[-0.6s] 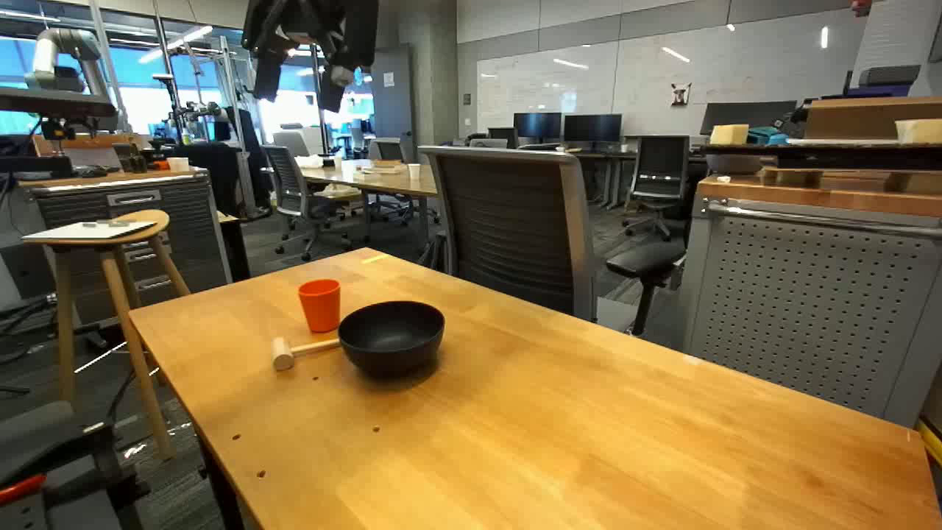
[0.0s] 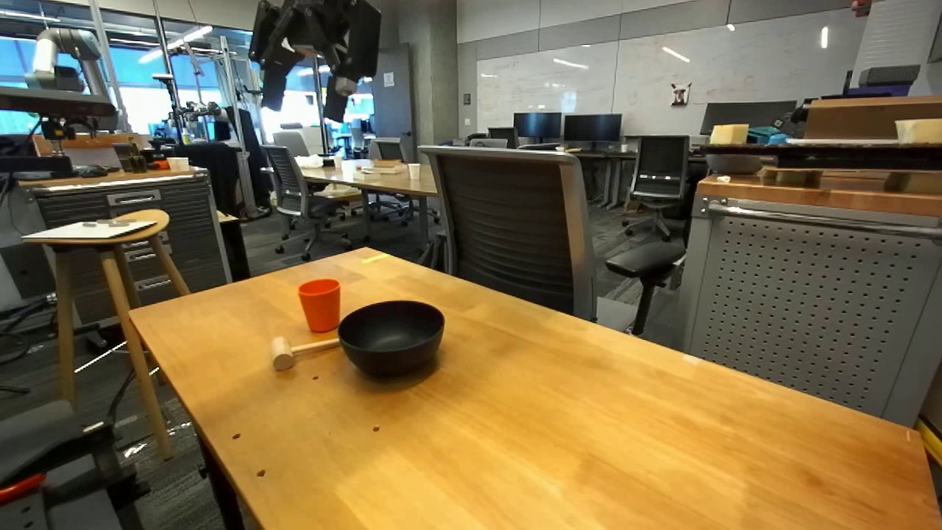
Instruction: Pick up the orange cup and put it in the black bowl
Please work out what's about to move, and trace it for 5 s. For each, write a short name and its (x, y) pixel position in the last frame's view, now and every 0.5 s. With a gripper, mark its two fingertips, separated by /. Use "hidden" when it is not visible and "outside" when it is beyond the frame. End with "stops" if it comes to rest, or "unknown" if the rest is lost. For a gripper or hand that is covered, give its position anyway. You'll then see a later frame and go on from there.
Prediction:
orange cup: (319, 305) (319, 305) (319, 305) (318, 305) (316, 305) (313, 306) (336, 289) (379, 259) (391, 272) (377, 311) (375, 329)
gripper: (333, 121)/(275, 113) (333, 208)/(286, 201) (344, 262)/(299, 260) (365, 279)/(322, 278) (351, 297)/(310, 294) (334, 309)/(319, 307) (343, 297)/(340, 297) (403, 247)/(400, 247) (414, 270)/(411, 269) (391, 322)/(388, 321) (401, 331)/(390, 326)

